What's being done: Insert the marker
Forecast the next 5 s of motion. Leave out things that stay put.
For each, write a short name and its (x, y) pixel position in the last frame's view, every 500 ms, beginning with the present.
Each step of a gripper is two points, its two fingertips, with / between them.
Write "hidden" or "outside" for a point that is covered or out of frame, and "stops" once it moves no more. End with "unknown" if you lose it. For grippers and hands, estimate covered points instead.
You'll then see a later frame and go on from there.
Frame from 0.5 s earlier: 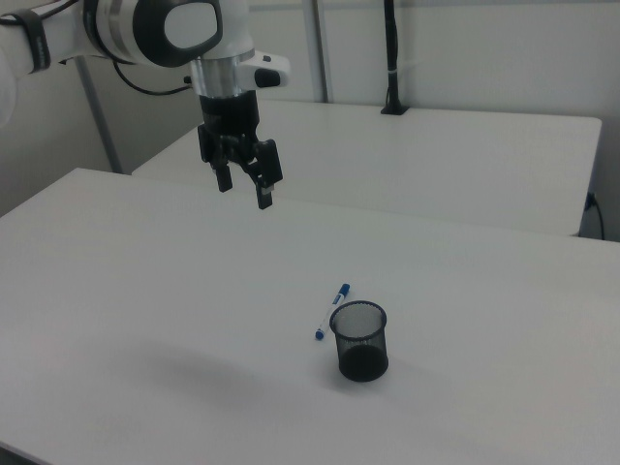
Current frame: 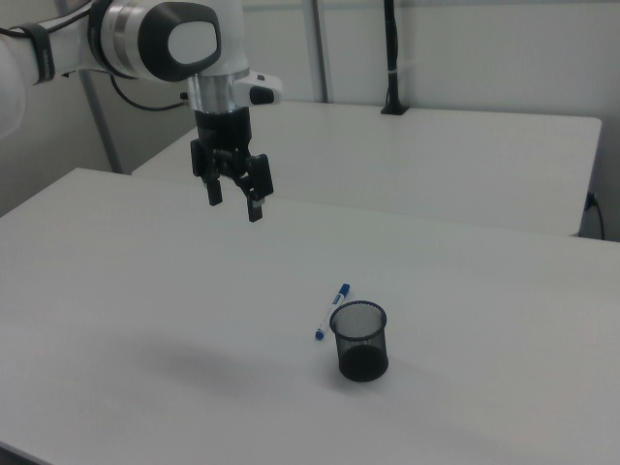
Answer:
gripper: (256, 219)/(219, 205) (266, 215)/(229, 200) (303, 213)/(267, 199) (322, 246)/(286, 234) (351, 284)/(317, 276) (355, 300)/(328, 294) (348, 292)/(338, 290) (355, 252)/(346, 250) (375, 210)/(358, 207) (359, 262)/(322, 251) (354, 282)/(321, 272)

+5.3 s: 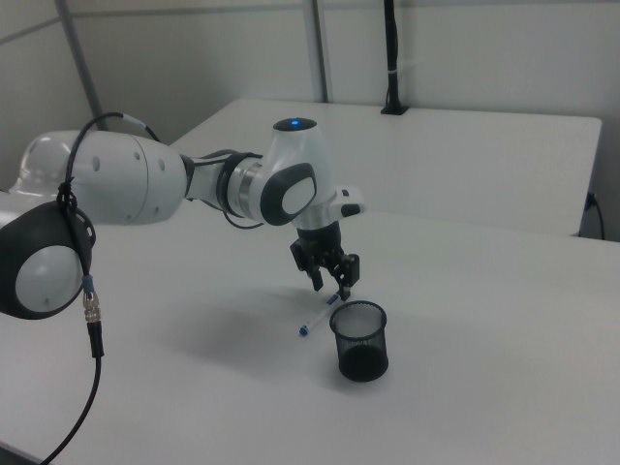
blue and white marker: (325, 310) (332, 278) (340, 246) (347, 214) (351, 246) (355, 277) (362, 282) (369, 288) (367, 302) (366, 317) (364, 328)
gripper: (346, 298)/(321, 290) (335, 300)/(328, 298) (336, 289)/(329, 287) (364, 201)/(356, 199) (390, 211)/(382, 209) (370, 259)/(362, 257) (381, 255)/(373, 253) (384, 269)/(377, 267) (386, 273)/(378, 270) (385, 277)/(377, 274) (392, 279)/(370, 268)

